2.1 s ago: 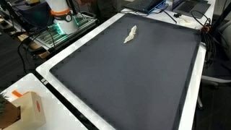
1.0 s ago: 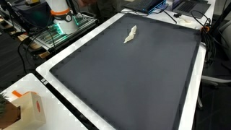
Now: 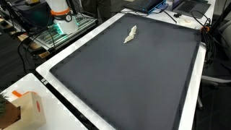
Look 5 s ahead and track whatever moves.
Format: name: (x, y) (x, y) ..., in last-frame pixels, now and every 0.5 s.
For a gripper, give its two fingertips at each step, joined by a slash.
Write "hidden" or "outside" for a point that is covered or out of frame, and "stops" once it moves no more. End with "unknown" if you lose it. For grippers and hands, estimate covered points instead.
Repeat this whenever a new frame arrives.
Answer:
white dough scraper with markers: hidden hidden hidden hidden (113, 3) (120, 16) (123, 25) (122, 29) (120, 31) (119, 32) (118, 33)
gripper: outside outside outside outside (112, 6)/(113, 6) (119, 19)/(120, 19) (121, 28)/(121, 28) (119, 31)/(120, 31) (116, 33)/(117, 34) stops

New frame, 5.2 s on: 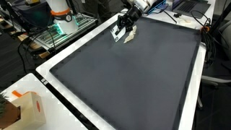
white dough scraper with markers: (118, 33) (118, 32) (120, 31) (123, 27) (125, 23) (127, 20) (130, 17) (131, 16) (131, 15) (129, 18) (124, 20)
gripper: (116, 35)/(117, 35) (117, 35)/(117, 35) (118, 34)/(118, 35) (122, 31)/(122, 31) (125, 27)/(125, 27) (124, 22)/(124, 22) (128, 21)/(128, 21) (133, 20)/(133, 20) (133, 20)/(133, 19) (131, 21)/(131, 21) (126, 25)/(126, 24)

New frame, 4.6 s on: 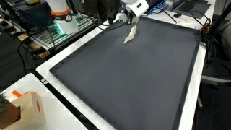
white dough scraper with markers: (129, 18) (124, 21) (123, 21) (123, 21) (123, 22) (125, 17) (126, 8) (128, 5) stops
gripper: (130, 22)/(130, 21) (126, 25)/(126, 24) (126, 24)/(126, 23) (127, 23)/(127, 23) (127, 23)/(127, 23) (128, 20)/(128, 20) (127, 13)/(128, 12) (129, 9)/(129, 8) stops

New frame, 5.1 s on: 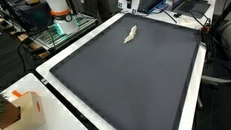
white dough scraper with markers: (129, 5) (130, 13) (129, 22) (130, 28) (130, 31) (130, 33) (129, 34) (128, 34) (125, 34) (124, 34) (128, 34)
gripper: (129, 8)/(129, 8) (132, 18)/(132, 18) (130, 27)/(130, 26) (131, 32)/(131, 32) (132, 35)/(132, 35) (132, 37)/(132, 37) (131, 38)/(131, 38) (130, 38)/(130, 38) (126, 37)/(126, 37) (125, 37)/(125, 37) (128, 38)/(128, 38)

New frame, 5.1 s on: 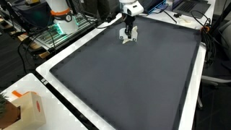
cream dough strip: (131, 35) (133, 35) (134, 36) (135, 35) (134, 35) (134, 35) (134, 35) (134, 35) stops
white dough scraper with markers: (129, 35) (132, 35) (136, 36) (138, 36) (134, 32) (131, 30) (130, 32) (130, 34) (135, 35) (138, 35) (137, 35)
gripper: (130, 38)/(130, 38) (135, 39)/(135, 39) (140, 40)/(140, 39) (139, 39)/(139, 39) (136, 35)/(136, 35) (132, 33)/(132, 33) (130, 37)/(130, 37) (132, 38)/(132, 37) (136, 39)/(136, 38) (139, 39)/(139, 39) (139, 39)/(139, 39)

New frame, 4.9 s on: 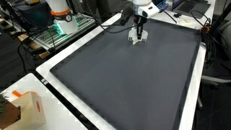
cream dough strip: (136, 35) (135, 35) (133, 35) (132, 35) stops
white dough scraper with markers: (138, 35) (135, 35) (131, 35) (128, 34) (125, 34) (122, 34) (119, 34) (119, 30) (121, 23) (124, 15) (127, 11)
gripper: (139, 39)/(139, 39) (136, 39)/(136, 39) (132, 38)/(132, 38) (129, 38)/(130, 38) (127, 38)/(127, 38) (124, 38)/(124, 38) (119, 38)/(120, 38) (119, 36)/(119, 36) (121, 30)/(121, 29) (125, 19)/(125, 19) (127, 15)/(128, 15)

